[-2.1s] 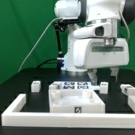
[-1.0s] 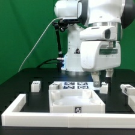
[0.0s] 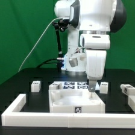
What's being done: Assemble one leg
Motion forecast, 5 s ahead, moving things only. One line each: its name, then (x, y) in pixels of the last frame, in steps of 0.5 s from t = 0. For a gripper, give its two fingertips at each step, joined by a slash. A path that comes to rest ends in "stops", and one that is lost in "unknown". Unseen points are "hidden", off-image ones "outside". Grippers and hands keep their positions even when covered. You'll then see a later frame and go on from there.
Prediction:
white square tabletop: (76, 102) (76, 102) (76, 102) (76, 102) (76, 102) (76, 102) (77, 102) (82, 102) (88, 102) (100, 104) (106, 106)
gripper: (92, 91)/(89, 86) (87, 92)/(85, 86) (77, 95)/(76, 88) (76, 93)/(75, 86) (72, 96)/(69, 89) (71, 98)/(68, 92) (70, 95)/(69, 94) (70, 95)/(69, 94) (83, 96)/(82, 95) (96, 99)/(96, 98) (103, 100)/(103, 99)

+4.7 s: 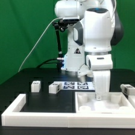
white square tabletop: (105, 105) (107, 106) (109, 107) stops
gripper: (99, 99)/(99, 98) (103, 100)/(102, 99) (104, 103)/(101, 97) (104, 103)/(101, 96) (108, 88)/(106, 83) (107, 85)/(110, 81) (114, 85)/(128, 82) (122, 84)/outside (124, 83)/outside (121, 86)/outside (119, 88)/(134, 87)

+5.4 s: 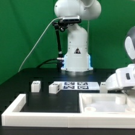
white table leg with tags: (129, 89) (129, 89) (126, 84) (125, 78) (125, 79) (125, 74) (125, 75) (124, 79) (129, 82) (131, 86) (131, 91)
gripper: (119, 90)/outside (123, 90)/(131, 90) (123, 90)/(131, 90) (120, 73)/(128, 73) (123, 79)/(130, 78) (120, 67)/(128, 66) (121, 77)/(129, 76) (119, 77)/(127, 76) (124, 80)/(132, 79) (128, 83)/outside (129, 88)/outside

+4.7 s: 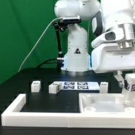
white table leg with tags: (130, 88) (131, 93) (132, 97) (129, 97) (129, 97) (129, 97) (129, 97) (129, 97) (129, 97) (129, 97) (130, 97)
gripper: (126, 85)/(134, 84) (129, 90)/outside (128, 95)/outside (124, 96)/(133, 95) (118, 96)/outside (118, 92)/outside (120, 85)/outside (124, 89)/outside (121, 92)/outside (121, 93)/outside (125, 92)/(134, 90)

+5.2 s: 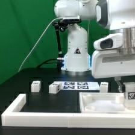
gripper: (125, 92)/outside (126, 91)/outside (127, 91)/(134, 93) (122, 90)/outside (124, 92)/outside (123, 94)/outside (128, 94)/outside (125, 94)/outside (127, 93)/outside (127, 93)/(134, 96) (124, 91)/outside

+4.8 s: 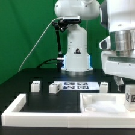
gripper: (124, 92)/outside (124, 92)/outside (122, 94)/outside (128, 94)/outside (127, 93)/outside (126, 93)/outside (128, 92)/(134, 95) (131, 92)/(133, 95) (128, 90)/outside (124, 91)/outside (123, 92)/outside

